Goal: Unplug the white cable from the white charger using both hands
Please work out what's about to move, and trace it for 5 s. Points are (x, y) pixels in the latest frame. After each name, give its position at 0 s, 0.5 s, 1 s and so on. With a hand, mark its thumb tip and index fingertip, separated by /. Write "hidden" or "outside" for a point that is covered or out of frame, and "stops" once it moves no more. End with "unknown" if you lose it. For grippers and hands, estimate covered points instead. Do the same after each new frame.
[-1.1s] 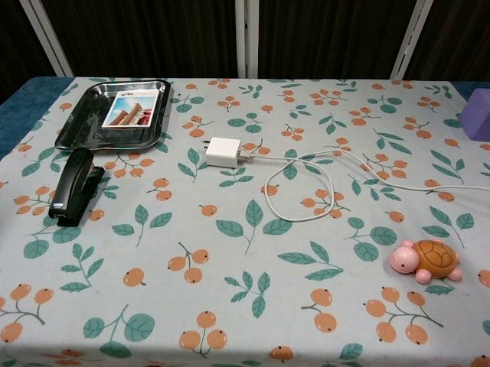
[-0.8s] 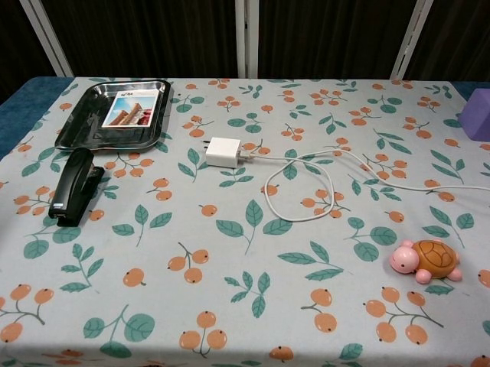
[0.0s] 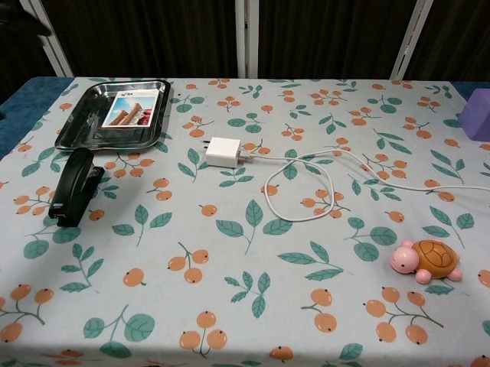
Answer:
white charger: (223, 152) (223, 152) (223, 152) (223, 152) (224, 154) (227, 147) (202, 118) (213, 124) (224, 122) (224, 121) (211, 122)
white cable: (335, 177) (335, 177) (335, 177) (335, 177) (336, 177) (339, 174) (335, 164) (341, 166) (347, 167) (348, 166) (353, 167)
left robot hand: (2, 116)/(48, 34) (177, 123)/(201, 81) (218, 161)/(238, 128) (211, 164)/(227, 137) (213, 166)/(228, 139) (219, 161)/(232, 131) (192, 137)/(207, 100) (204, 142)/(218, 105) (215, 141)/(230, 103) (216, 140)/(231, 101) (202, 141)/(216, 103)
right robot hand: outside outside outside outside outside outside (330, 122)/(308, 67) (275, 122)/(266, 102) (253, 126)/(250, 112) (252, 125)/(250, 112) (277, 124)/(273, 111)

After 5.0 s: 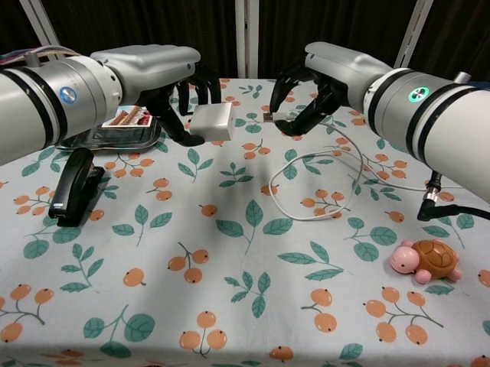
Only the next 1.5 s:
white charger: (211, 122) (186, 154) (186, 168) (186, 168)
white cable: (353, 167) (360, 182) (355, 184) (355, 184)
left robot hand: (202, 141)/(216, 103) (178, 168)/(191, 137) (161, 151)/(182, 107) outside
right robot hand: (277, 124)/(273, 111) (319, 153)/(315, 141) (328, 167)/(316, 101) (437, 113)/(416, 29)

